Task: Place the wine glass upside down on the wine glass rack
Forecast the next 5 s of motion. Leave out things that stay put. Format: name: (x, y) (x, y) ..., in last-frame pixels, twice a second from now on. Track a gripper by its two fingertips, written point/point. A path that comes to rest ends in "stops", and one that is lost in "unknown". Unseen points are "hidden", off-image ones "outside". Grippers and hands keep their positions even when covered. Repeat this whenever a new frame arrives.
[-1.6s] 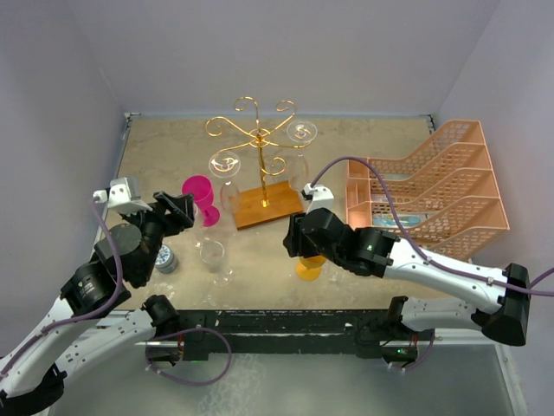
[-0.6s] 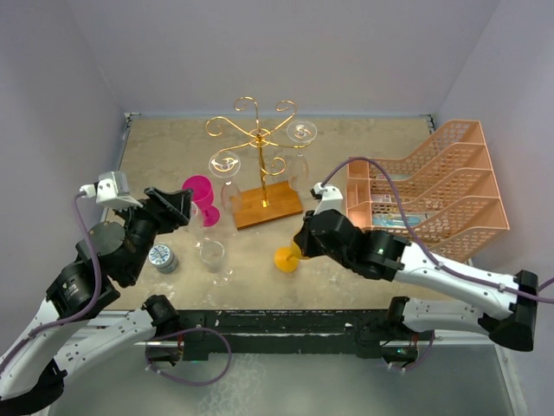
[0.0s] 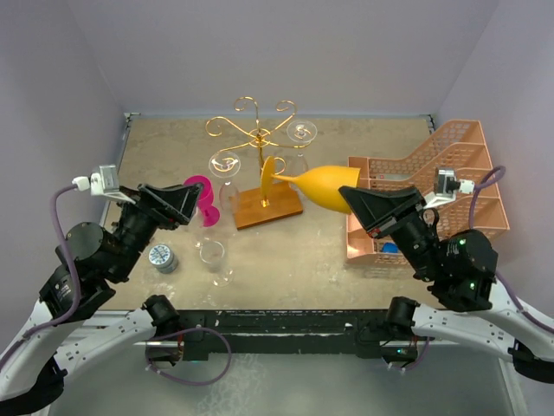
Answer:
yellow wine glass: (319, 185) (296, 166) (273, 146) (250, 145) (235, 151) (211, 154) (184, 164) (175, 178) (171, 177) (165, 155) (167, 149)
robot's left gripper: (185, 183)/(202, 182) (212, 158)/(223, 158) (220, 135)/(224, 136) (220, 123)/(220, 122) (204, 122)/(204, 122) (172, 115)/(173, 115) (177, 137)/(178, 137) (180, 162)/(181, 162) (177, 166)/(179, 168) (168, 177)/(183, 186) (161, 176)/(171, 178)
robot's right gripper: (339, 185)/(339, 184) (325, 154)/(325, 154) (300, 150)/(300, 150) (274, 155)/(274, 155) (260, 169)/(260, 168) (284, 173)/(288, 162) (252, 138)/(259, 124) (179, 165)/(187, 155) (176, 164)/(176, 163) (176, 156)/(176, 156) (182, 148)/(182, 148)

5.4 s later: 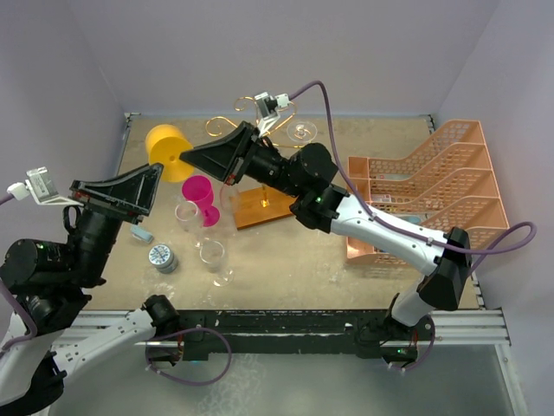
yellow wine glass: (168, 153) (164, 160) (171, 171) (184, 173) (200, 162) (208, 156) (213, 152) (217, 146) (214, 139) (209, 140) (206, 142)
robot's left gripper: (154, 161)/(161, 161) (164, 153)/(164, 153) (156, 146)/(156, 146) (202, 150)/(202, 150) (207, 133)/(207, 133) (215, 128)/(215, 128) (219, 125)/(219, 124) (223, 122)/(223, 121) (214, 112)/(214, 112) (204, 108)/(204, 108) (202, 119)/(202, 118)
robot's right gripper: (181, 152)/(182, 152) (180, 157)/(180, 157) (200, 161)/(206, 154) (245, 164)/(249, 157) (254, 172)/(257, 164) (252, 176)/(256, 168) (252, 177)/(255, 170) (252, 177)/(255, 170) (260, 176)/(262, 169) (259, 179)/(261, 172) (253, 180)/(256, 174)

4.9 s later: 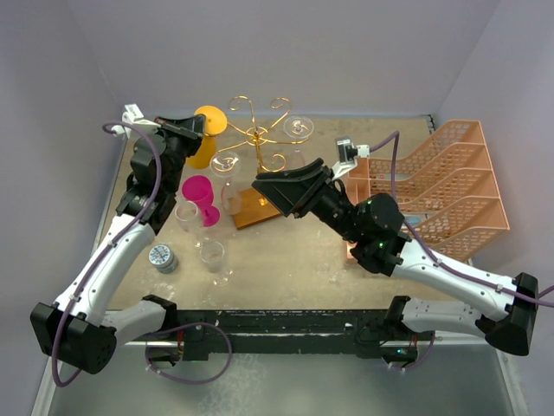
yellow wine glass: (204, 140) (212, 151) stops
clear wine glass: (191, 223) (191, 223) (191, 223) (191, 223) (191, 223) (191, 223) (188, 223) (164, 194) (143, 166) (135, 137) (185, 121)
robot's left gripper: (201, 116)/(201, 116) (201, 130)/(202, 128) (181, 144)/(192, 133) (165, 183)/(180, 177) (169, 212)/(181, 208) (175, 214)/(180, 213) (175, 216)/(175, 216) (148, 194)/(149, 194) (111, 176)/(112, 176) (105, 145)/(105, 145) (173, 118)/(173, 118)
robot's right gripper: (255, 180)/(258, 173) (252, 181)/(255, 175) (253, 178)/(257, 174) (255, 177)/(260, 173) (256, 176)/(262, 174) (267, 177)/(272, 174) (267, 177)/(273, 175) (264, 178)/(270, 176) (251, 182)/(256, 179) (249, 168)/(251, 164) (255, 135)/(249, 137)

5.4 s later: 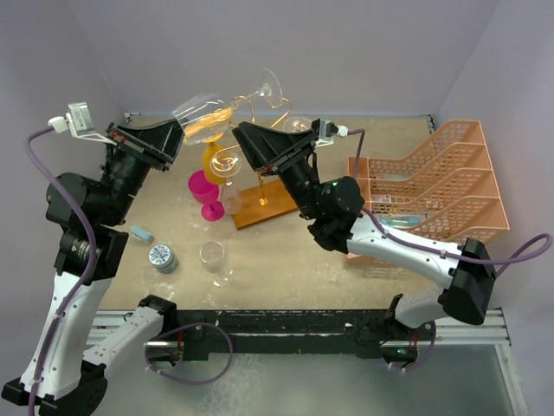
clear wine glass: (222, 110) (222, 116) (223, 119) (222, 117) (234, 126) (270, 145) (288, 175) (290, 191) (286, 188) (287, 182) (282, 177)
robot's left gripper: (186, 116)/(186, 116) (186, 119)/(187, 119) (189, 120)/(189, 120) (187, 118)/(187, 118) (175, 127)/(181, 129) (154, 151)/(165, 155) (152, 172)/(164, 172) (178, 170)/(189, 170) (188, 170)/(199, 169) (186, 175)/(198, 174) (184, 177)/(195, 176)
robot's right gripper: (242, 123)/(236, 128) (245, 102)/(237, 107) (239, 98)/(236, 99) (231, 98)/(228, 98) (234, 105)/(234, 105) (289, 122)/(289, 122) (298, 157)/(299, 156) (288, 182)/(289, 181) (286, 179)/(287, 179) (288, 171)/(289, 170) (283, 166)/(284, 166)

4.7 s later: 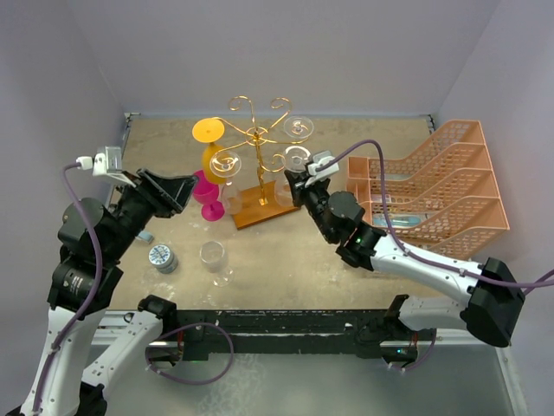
clear wine glass: (288, 179) (279, 174) (275, 171) (272, 170) (270, 172) (267, 177) (267, 179) (266, 179) (265, 180) stops
clear champagne flute: (296, 152) (296, 152) (296, 154) (295, 155) (294, 157) (294, 162) (294, 166) (294, 166) (295, 169) stops
robot's left gripper: (185, 176)/(197, 175) (182, 177)/(194, 176) (181, 178)/(193, 177) (182, 178)/(194, 176) (183, 177)/(195, 175) (185, 176)/(197, 174) (201, 168)/(211, 166) (229, 153)/(236, 149) (254, 159)/(261, 156) (261, 154)/(263, 153) (262, 153)/(262, 152)
robot's right gripper: (289, 168)/(290, 168) (279, 166)/(280, 166) (274, 162)/(275, 162) (271, 159)/(272, 158) (266, 165)/(267, 164) (262, 169)/(263, 168) (262, 170)/(263, 169) (262, 170)/(263, 169) (260, 172)/(261, 171) (259, 173)/(259, 172) (264, 179)/(270, 173)

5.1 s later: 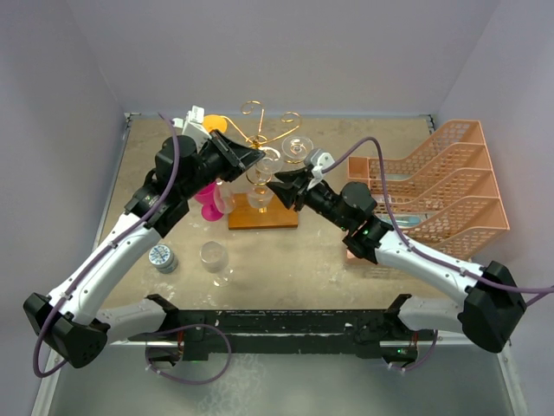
clear wine glass: (261, 181) (255, 180) (253, 182) (254, 188) (255, 194) (258, 196) (262, 192) (265, 193) stops
robot's left gripper: (262, 152)/(262, 152) (257, 150)/(257, 150) (251, 152)/(251, 152) (251, 159)/(251, 159) (255, 167)/(255, 167) (258, 167)/(259, 167) (258, 162)/(259, 161) (246, 153)/(252, 148) (200, 163)/(214, 159) (189, 239)/(203, 237) (201, 252)/(208, 251)
robot's right gripper: (267, 181)/(274, 174) (280, 186)/(287, 179) (291, 177)/(300, 170) (302, 170)/(310, 165) (299, 170)/(306, 166) (298, 170)/(305, 166) (297, 171)/(305, 168) (298, 175)/(306, 172) (305, 184)/(315, 180) (311, 177)/(321, 177) (319, 176)/(328, 177)

